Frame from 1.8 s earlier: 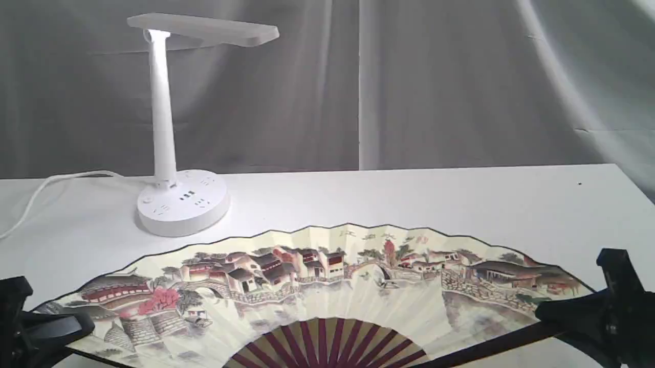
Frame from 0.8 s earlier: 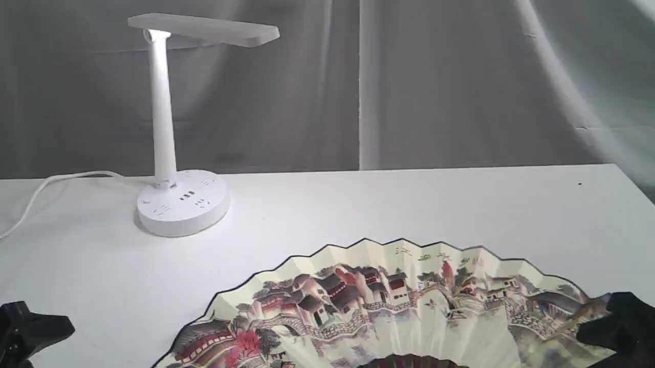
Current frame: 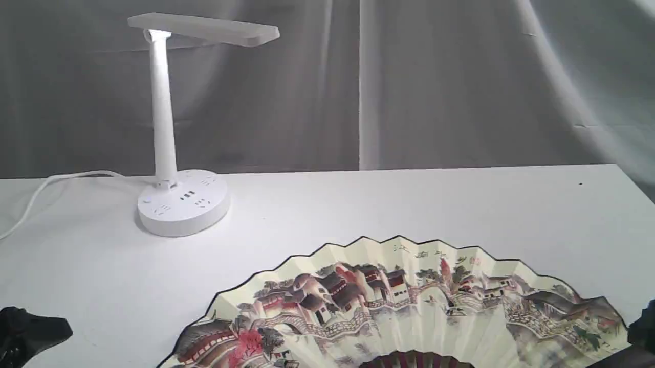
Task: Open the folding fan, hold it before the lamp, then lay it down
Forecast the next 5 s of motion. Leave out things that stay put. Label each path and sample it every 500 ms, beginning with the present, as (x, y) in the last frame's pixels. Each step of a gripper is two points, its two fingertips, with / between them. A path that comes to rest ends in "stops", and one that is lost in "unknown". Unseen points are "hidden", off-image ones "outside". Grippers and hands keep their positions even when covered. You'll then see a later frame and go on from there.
robot's left gripper: outside/(67, 326) (64, 322)/(66, 321) (0, 282)/(1, 282) outside outside outside outside outside stops
robot's right gripper: (629, 336)/outside (573, 213)/(636, 224) (541, 206)/(580, 188) (592, 208)/(595, 208) outside outside outside outside outside outside outside

